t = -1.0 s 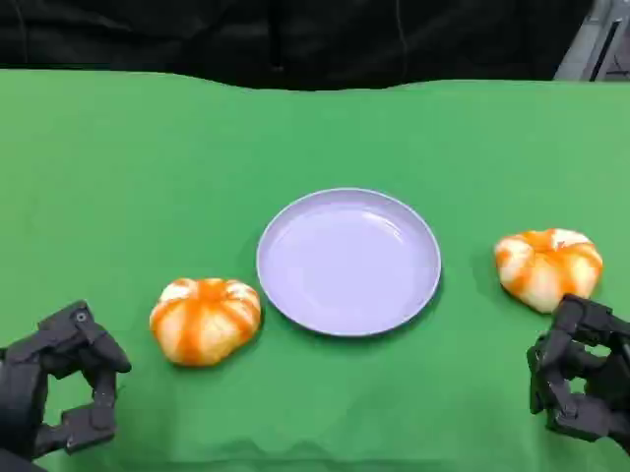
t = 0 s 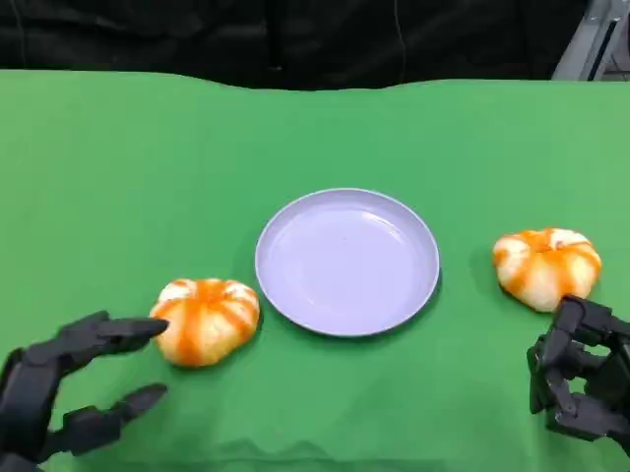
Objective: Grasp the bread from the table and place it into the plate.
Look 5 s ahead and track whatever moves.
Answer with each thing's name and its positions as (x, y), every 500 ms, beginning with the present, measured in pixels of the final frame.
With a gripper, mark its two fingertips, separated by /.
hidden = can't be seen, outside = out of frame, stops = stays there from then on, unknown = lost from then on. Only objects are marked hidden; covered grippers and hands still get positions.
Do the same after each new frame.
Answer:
orange striped bread bun: (206, 321) (206, 321) (206, 321) (207, 321) (207, 321) (207, 311) (205, 296) (204, 280) (212, 217) (282, 178) (318, 206)
left gripper: (164, 389)/(167, 324) (192, 368)/(188, 208) (210, 344)/(215, 222) (207, 346)/(214, 250) (205, 347)/(213, 277) (207, 341)/(212, 283) (212, 330)/(211, 276) (217, 318)/(210, 268) (224, 264)/(218, 207) (288, 225)/(287, 166) (317, 226)/(321, 156)

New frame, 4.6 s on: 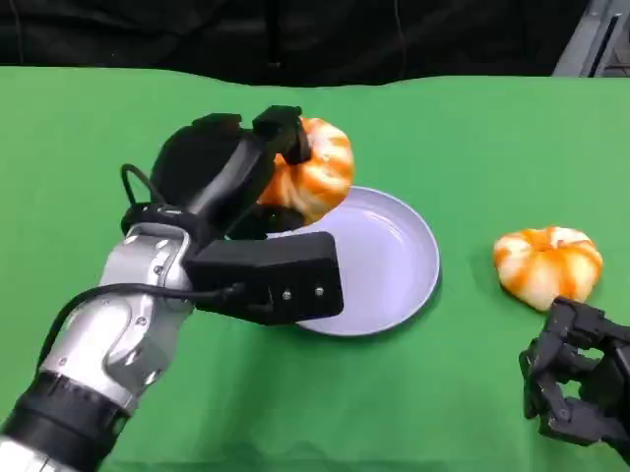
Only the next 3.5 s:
orange striped bread bun: (299, 172) (323, 215) (346, 257) (365, 291) stops
left gripper: (303, 218)/(304, 159) (321, 227)/(325, 156) (338, 237)/(346, 152) (338, 255)/(348, 165) (264, 309)/(278, 241) (182, 460)/(173, 408) (169, 461)/(156, 409) (165, 455)/(149, 403)

